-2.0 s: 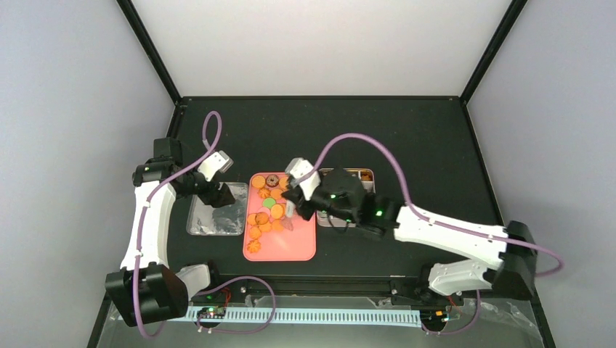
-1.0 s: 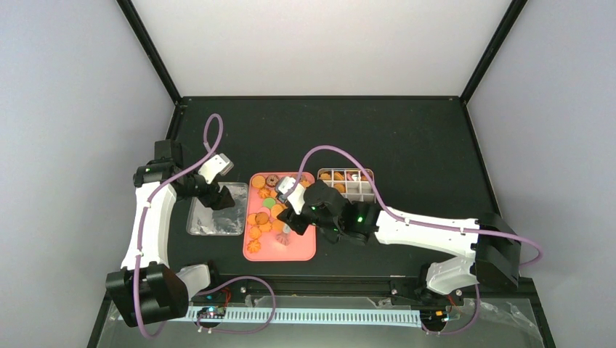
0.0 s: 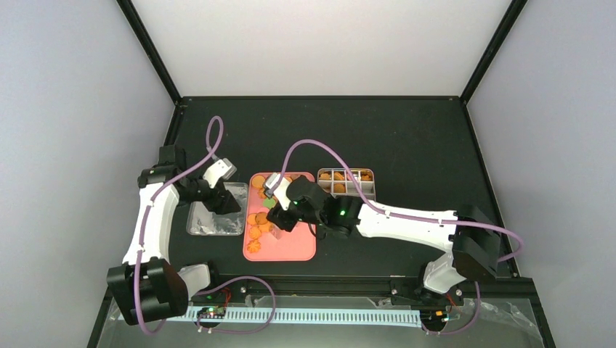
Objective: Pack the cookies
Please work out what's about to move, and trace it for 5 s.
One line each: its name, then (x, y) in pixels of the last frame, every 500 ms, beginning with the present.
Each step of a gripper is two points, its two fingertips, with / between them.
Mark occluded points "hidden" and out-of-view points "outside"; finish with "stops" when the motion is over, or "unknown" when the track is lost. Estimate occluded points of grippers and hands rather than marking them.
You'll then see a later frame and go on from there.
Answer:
metal tongs: (278, 215) (281, 214) (283, 214) (280, 213) (277, 212) (279, 212) (281, 214) (285, 218) (292, 224) (304, 243) (308, 274)
left gripper: (242, 208)/(238, 211) (253, 210)/(249, 213) (267, 210)/(264, 213) (270, 210)/(266, 213) (270, 210)/(267, 213) (273, 211)/(269, 215) (275, 212)/(271, 216) (275, 212)/(271, 216) (275, 212)/(271, 216) (274, 217)/(270, 221) (271, 228)/(267, 232)
right gripper: (268, 216)/(282, 228) (271, 212)/(285, 226) (273, 209)/(286, 224) (270, 209)/(283, 223) (268, 210)/(280, 223) (270, 209)/(282, 223) (273, 210)/(285, 223) (275, 215)/(287, 228) (276, 219)/(289, 232) (279, 214)/(294, 227) (289, 200)/(303, 215)

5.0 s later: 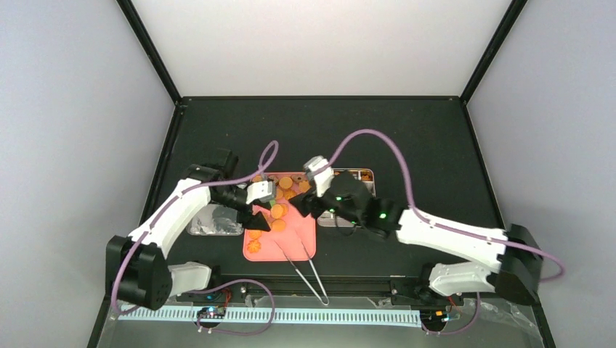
metal tongs: (308, 274) (308, 274) (308, 274) (311, 267) (307, 241) (295, 206) (289, 188) (290, 186) (289, 187) (291, 189) (279, 204)
left gripper: (271, 228)/(267, 232) (273, 250)/(269, 257) (284, 250)/(277, 259) (281, 254)/(275, 262) (275, 240)/(271, 247) (272, 216)/(270, 223) (276, 205)/(273, 212) (279, 206)/(275, 213) (279, 207)/(275, 214) (272, 197)/(272, 212) (254, 191)/(255, 206)
right gripper: (289, 200)/(303, 215) (324, 189)/(336, 206) (330, 190)/(341, 206) (330, 190)/(341, 207) (328, 190)/(340, 206) (319, 188)/(336, 206) (302, 189)/(319, 193) (289, 187)/(303, 185) (283, 183)/(295, 189) (284, 187)/(297, 192) (270, 201)/(284, 208)

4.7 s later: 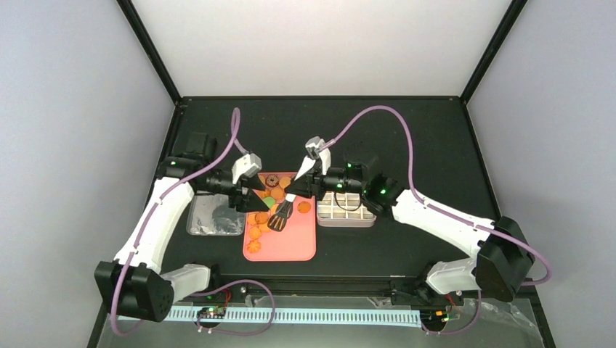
metal tongs: (294, 190) (267, 216) (253, 231) (255, 233) (268, 229) (274, 228) (274, 228) (278, 228) (285, 216) (289, 206) (281, 221)
orange swirl cookie: (254, 246) (254, 246) (255, 247) (256, 248) (273, 241) (280, 240) stops
left gripper: (267, 188)/(269, 210) (244, 193)/(243, 203) (231, 196)/(228, 200) stops
right gripper: (286, 189)/(299, 194) (256, 211)/(271, 220) (241, 224)/(257, 235) (243, 226)/(259, 239) (258, 223)/(273, 237) (264, 222)/(279, 237) (264, 222)/(279, 237) (266, 222)/(282, 238) (273, 208)/(288, 226) (277, 198)/(293, 216) (269, 213)/(285, 230)

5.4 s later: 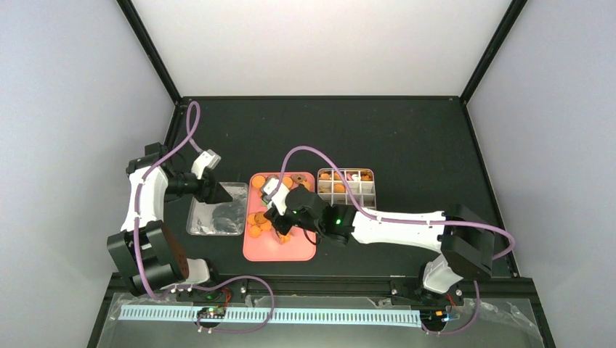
metal tongs: (278, 222) (277, 227) (284, 225) (297, 207) (294, 208) (287, 220) (288, 222) (287, 219) (319, 186) (346, 177) (351, 178)
orange swirl cookie: (285, 237) hidden (293, 230) (293, 230) (293, 230) (293, 230) (293, 231) hidden hidden (355, 190) (355, 192)
right gripper: (266, 214)/(282, 232) (266, 223)/(282, 239) (273, 223)/(287, 237) (287, 199)/(300, 217) (283, 197)/(298, 218) (275, 211)/(291, 229) (277, 214)/(292, 232) (277, 211)/(292, 228) (311, 182)/(323, 197) (338, 174)/(349, 187) (342, 174)/(353, 188)

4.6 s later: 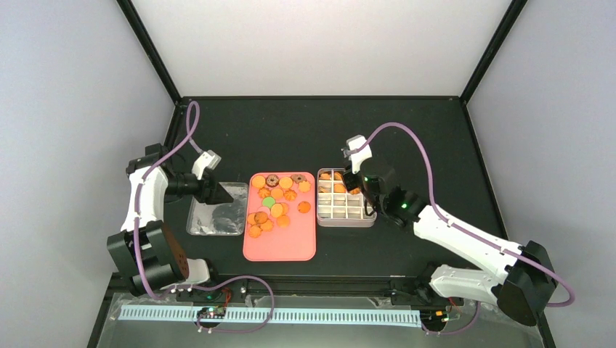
metal tongs: (352, 177) (350, 178) (349, 175) (348, 173) (330, 176) (310, 180) (248, 212) (239, 216) (251, 215) (268, 213) (265, 216)
round orange cookie: (255, 232) (255, 232) (255, 232) (255, 232) (255, 232) (255, 232) (255, 232) (255, 232) (266, 230) (279, 228) (278, 233)
right gripper: (344, 174)/(354, 187) (342, 174)/(352, 188) (341, 172)/(351, 186) (340, 169)/(350, 183) (321, 170)/(333, 187) (303, 171)/(315, 191) (240, 207)/(254, 223) (231, 213)/(244, 226) (240, 211)/(255, 225) (254, 206)/(271, 223) (251, 208)/(270, 226)

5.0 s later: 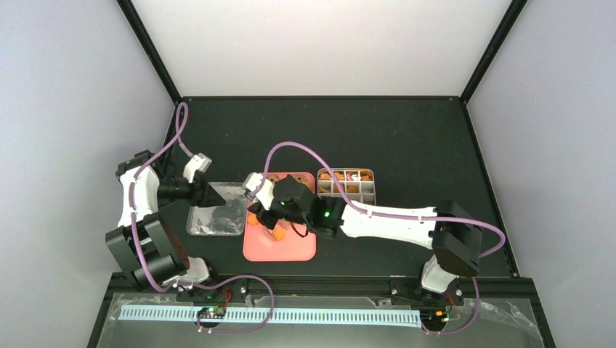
metal tongs: (265, 216) (264, 218) (269, 214) (306, 178) (346, 172) (367, 165) (365, 163) (363, 161) (317, 177) (265, 193) (256, 197)
round orange cookie: (278, 234) (278, 234) (282, 231) (311, 196) (348, 192) (369, 189) (368, 189) (367, 189) hidden hidden (367, 189)
right gripper: (251, 209)/(269, 226) (252, 209)/(269, 227) (257, 207)/(272, 225) (296, 175)/(309, 190) (337, 166)/(348, 179) (360, 159)/(370, 171) (357, 156)/(367, 169) (356, 154)/(366, 168) (308, 170)/(320, 186) (254, 186)/(268, 201) (243, 189)/(257, 204)

